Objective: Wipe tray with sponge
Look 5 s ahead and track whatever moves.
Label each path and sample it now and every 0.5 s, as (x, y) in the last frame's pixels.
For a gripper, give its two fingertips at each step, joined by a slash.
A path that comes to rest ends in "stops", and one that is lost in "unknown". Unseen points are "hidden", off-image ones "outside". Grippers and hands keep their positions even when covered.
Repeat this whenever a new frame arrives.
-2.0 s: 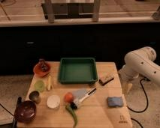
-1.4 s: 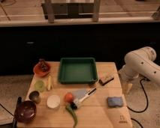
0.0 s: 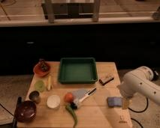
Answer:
robot's right gripper: (124, 109)/(118, 90) (123, 112)/(118, 93) (122, 113)/(117, 94) (122, 114)/(116, 95) (121, 115)/(115, 97) (121, 116)/(115, 98) (121, 116)/(115, 98) (121, 116)/(116, 98) (121, 116)/(116, 98) (121, 116)/(116, 99) (121, 116)/(116, 99)

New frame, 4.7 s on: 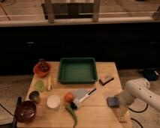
blue sponge: (115, 102) (116, 104) (116, 106) (116, 108) (116, 105) (115, 101) (112, 97) (109, 92) (106, 86) (103, 81) (100, 77)
robot's right gripper: (121, 116)/(116, 99) (121, 117)/(117, 99) (121, 113)/(118, 104) (121, 111)/(119, 105) (120, 105)/(119, 103) (117, 101)/(117, 100) (114, 95)/(113, 94) (110, 89)/(110, 88) (107, 84)/(107, 83) (105, 80)/(104, 79) (102, 75)/(102, 74)

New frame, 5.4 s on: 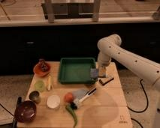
blue sponge: (98, 73) (96, 71) (94, 70) (92, 70) (89, 69) (87, 70) (86, 70) (85, 71) (83, 73) stops
robot's right gripper: (100, 72)/(100, 71) (98, 71)/(98, 70) (96, 70)/(96, 69) (94, 69)/(94, 68) (91, 69)/(91, 68) (89, 69)/(89, 68) (88, 70)/(88, 69) (86, 71)/(86, 70) (85, 72)/(85, 71) (84, 72)/(84, 72) (84, 72)/(83, 72)

